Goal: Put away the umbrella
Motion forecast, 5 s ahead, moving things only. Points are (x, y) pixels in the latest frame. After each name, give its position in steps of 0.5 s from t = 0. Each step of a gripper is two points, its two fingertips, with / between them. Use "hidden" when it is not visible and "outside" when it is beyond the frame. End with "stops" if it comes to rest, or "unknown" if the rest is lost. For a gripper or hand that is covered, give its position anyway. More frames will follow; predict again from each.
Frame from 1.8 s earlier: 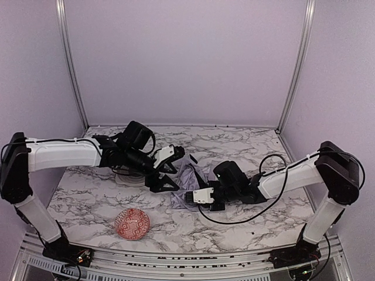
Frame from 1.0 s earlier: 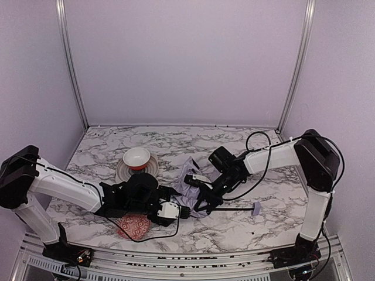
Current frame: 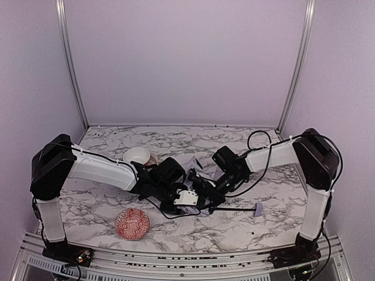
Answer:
lavender folding umbrella: (199, 190) (201, 192) (203, 194) (203, 195) (199, 196) (206, 184) (212, 165) (206, 156) (199, 146) (199, 143) (201, 142)
robot's left gripper: (187, 199)/(183, 213) (186, 205)/(185, 212) (188, 209)/(189, 214) (188, 214)/(189, 218) (186, 211)/(186, 215) (172, 185)/(176, 197) (182, 178)/(184, 185) (199, 163)/(207, 181) (209, 186)/(209, 186) (201, 180)/(204, 203) (208, 171)/(211, 189)
robot's right gripper: (199, 209)/(199, 206) (207, 197)/(209, 189) (213, 217)/(214, 197) (205, 219)/(203, 200) (199, 209)/(199, 202) (205, 203)/(205, 195) (212, 153)/(215, 145) (209, 143)/(211, 135) (210, 142)/(212, 134) (213, 146)/(214, 137) (215, 146)/(215, 137)

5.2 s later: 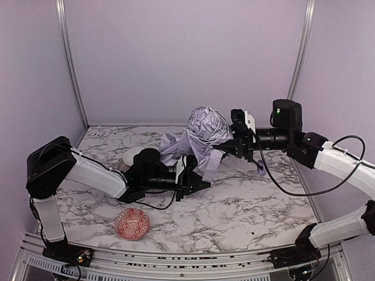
lavender folding umbrella: (201, 142) (208, 170) (206, 179) (206, 179) (207, 175) (210, 157) (213, 139) (217, 137) (209, 165) (191, 214) (192, 216)
robot's left gripper: (210, 184)/(210, 185) (198, 192)/(198, 192) (188, 204)/(188, 204) (187, 204)/(187, 204) (186, 199)/(186, 199) (177, 202)/(177, 202) (178, 198)/(178, 198) (187, 167)/(187, 167) (187, 149)/(187, 149) (188, 160)/(188, 160) (189, 173)/(189, 173)
robot's right gripper: (214, 144)/(215, 135) (213, 164)/(217, 159) (211, 173)/(224, 163) (225, 178)/(239, 170) (231, 192)/(235, 190) (237, 167)/(238, 167) (244, 149)/(244, 149) (251, 159)/(251, 158) (238, 203)/(238, 202) (224, 235)/(224, 234) (222, 240)/(221, 239)

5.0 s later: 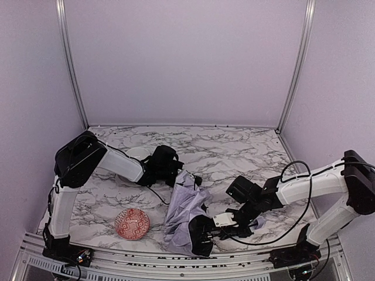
lavender folding umbrella: (192, 217) (191, 217) (190, 215) (190, 216) (188, 213) (188, 214) (188, 211) stops
robot's left gripper: (189, 173)/(189, 173) (179, 126)/(183, 146) (171, 116)/(176, 130) (185, 179)/(184, 205) (168, 175)/(166, 207) (185, 198)/(186, 209) (183, 184)/(183, 184) (183, 193)/(183, 193) (185, 192)/(185, 192) stops
robot's right gripper: (221, 239)/(221, 239) (221, 240)/(221, 239) (221, 238)/(220, 237) (220, 236)/(220, 236) (218, 234)/(218, 233) (218, 234)/(218, 234) (217, 235)/(217, 234) (215, 232)/(215, 231) (220, 230)/(217, 216) (195, 234)/(188, 207) (187, 225)/(183, 208)

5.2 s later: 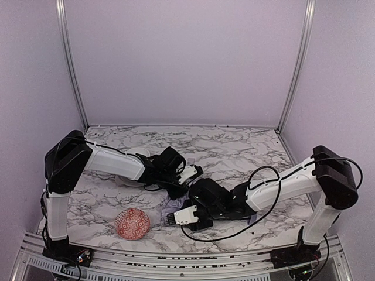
lavender folding umbrella: (190, 208) (189, 202) (188, 199) (188, 196) (188, 195) (190, 195) (192, 196) (194, 194) (198, 193) stops
robot's left gripper: (187, 192)/(187, 192) (183, 180)/(183, 180) (184, 180)/(184, 180) (170, 146)/(183, 156) (141, 121)/(158, 133) (171, 196)/(169, 223) (180, 194)/(178, 214) (185, 199)/(184, 211) (183, 203)/(183, 212) (187, 205)/(187, 210) (187, 207)/(187, 212)
robot's right gripper: (187, 223)/(184, 208) (186, 222)/(184, 210) (187, 217)/(185, 207) (187, 219)/(185, 211) (187, 216)/(186, 210) (187, 214)/(186, 211) (187, 213)/(187, 210) (194, 211)/(194, 204) (212, 189)/(216, 178) (208, 216)/(207, 195) (202, 210)/(199, 193)

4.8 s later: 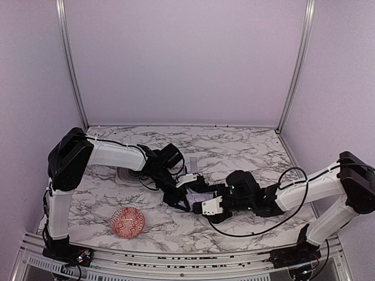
lavender folding umbrella: (200, 196) (200, 196) (198, 191) (199, 187) (200, 188) (200, 190) (200, 190) (200, 193) (202, 198) (201, 202) (200, 204)
robot's left gripper: (187, 206)/(187, 212) (187, 207)/(187, 212) (172, 191)/(175, 206) (170, 190)/(170, 213) (180, 189)/(177, 215) (183, 187)/(179, 211) (183, 189)/(180, 207) (183, 196)/(182, 206) (185, 205)/(184, 212) (186, 210)/(186, 216) (185, 212)/(184, 217)
robot's right gripper: (203, 214)/(201, 193) (201, 207)/(200, 196) (202, 208)/(201, 200) (199, 206)/(199, 200) (197, 209)/(197, 205) (196, 210)/(196, 207) (195, 210)/(195, 207) (198, 206)/(199, 199) (215, 188)/(218, 170) (202, 217)/(199, 196) (199, 215)/(196, 198)

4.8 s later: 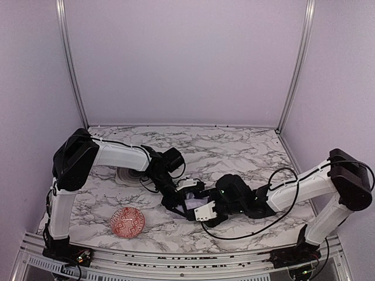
lavender folding umbrella: (201, 204) (200, 204) (200, 202) (201, 201) (201, 199) (203, 202) (205, 204) (206, 206) (211, 212) stops
robot's left gripper: (186, 212)/(185, 217) (185, 210)/(184, 218) (167, 187)/(172, 206) (169, 188)/(171, 209) (180, 193)/(177, 215) (181, 196)/(179, 208) (181, 201)/(180, 210) (181, 202)/(180, 211) (186, 206)/(185, 215) (189, 209)/(187, 217) (188, 210)/(187, 217)
robot's right gripper: (200, 217)/(196, 197) (199, 210)/(197, 200) (199, 211)/(197, 201) (196, 210)/(196, 203) (195, 209)/(196, 204) (195, 211)/(195, 205) (198, 186)/(201, 178) (180, 194)/(181, 191) (195, 197)/(195, 197) (202, 188)/(206, 184) (220, 185)/(224, 173)

